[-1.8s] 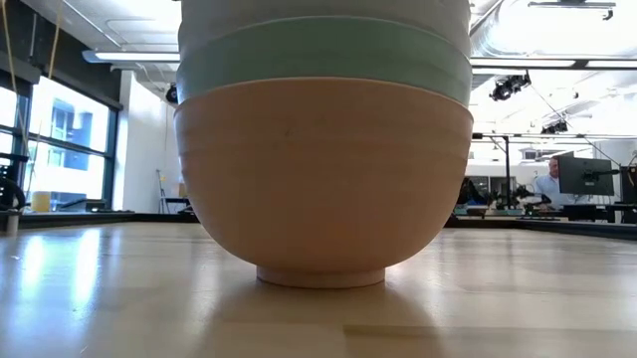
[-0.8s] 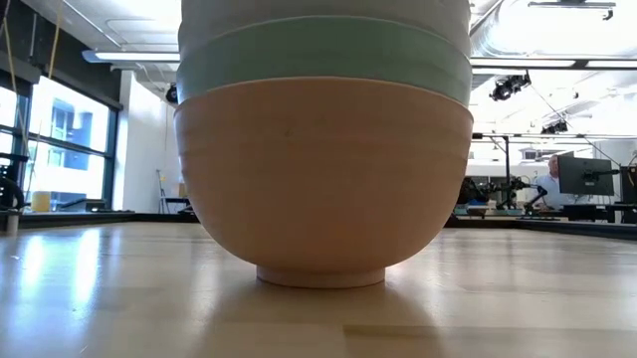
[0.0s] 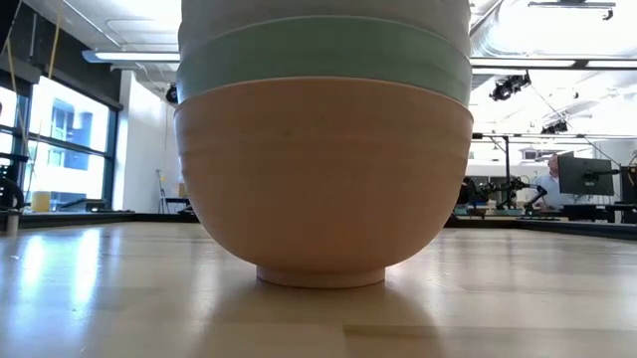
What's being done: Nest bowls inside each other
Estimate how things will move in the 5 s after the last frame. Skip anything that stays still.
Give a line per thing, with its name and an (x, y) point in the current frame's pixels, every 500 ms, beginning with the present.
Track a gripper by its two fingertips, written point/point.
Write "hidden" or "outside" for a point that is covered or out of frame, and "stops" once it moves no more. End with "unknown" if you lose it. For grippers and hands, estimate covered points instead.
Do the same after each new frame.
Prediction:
stack of nested bowls: (323, 127) (323, 127) (323, 127) (324, 127) (314, 127) (298, 127) (301, 126) (310, 125) (308, 125) (309, 126) (317, 126)
robot's left gripper: (309, 2)/(309, 2) (319, 14)/(319, 14) (317, 11)/(317, 11) (313, 37)/(313, 37) (300, 59)/(300, 59) (287, 69)/(287, 69) (291, 75)/(291, 75) (294, 66)/(294, 66) (293, 63)/(293, 63) (294, 64)/(294, 64) (300, 75)/(300, 75)

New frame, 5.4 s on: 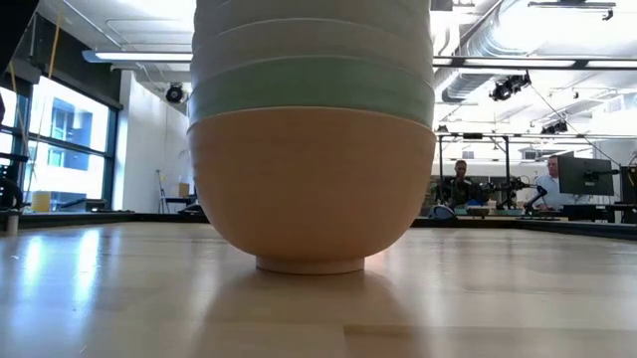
robot's left gripper: (298, 76)/(298, 76) (297, 77)/(299, 68) (329, 19)/outside outside outside outside outside outside outside outside outside

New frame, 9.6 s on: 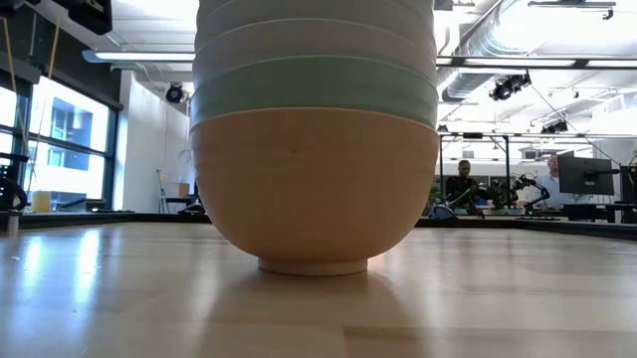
robot's left gripper: outside outside outside outside outside (149, 26)/(134, 11) (149, 45)/(133, 30) (162, 57)/(153, 46) (162, 60)/(151, 48) (168, 69)/(161, 57) (162, 59)/(150, 44)

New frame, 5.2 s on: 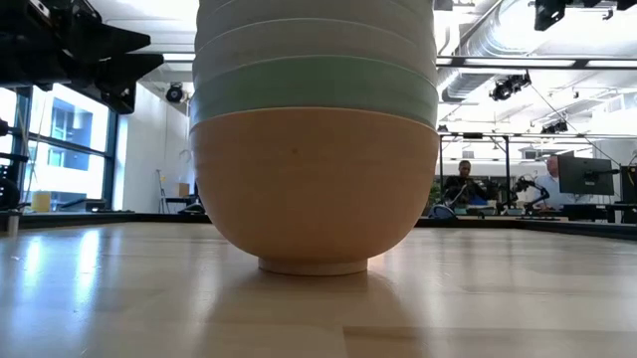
robot's right gripper: outside outside outside outside/(507, 3) (505, 22)/(490, 36) (496, 33)/(485, 42) (516, 24)/(497, 39) (504, 40)/(489, 53) (495, 49)/(483, 60) (492, 56)/(482, 65) (492, 63)/(482, 72)

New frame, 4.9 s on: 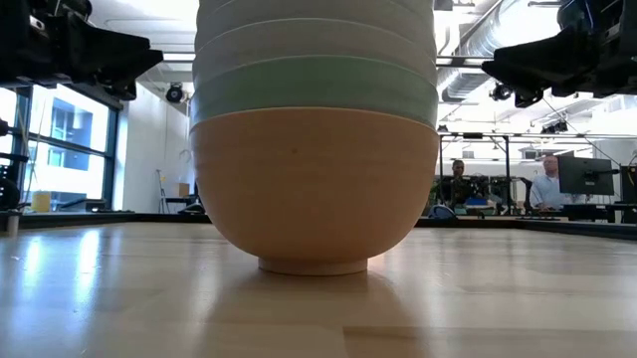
robot's right gripper: (492, 59)/(482, 67) (493, 77)/(482, 84) (493, 82)/(482, 89) (499, 116)/(487, 119) (502, 128)/(490, 130) stops

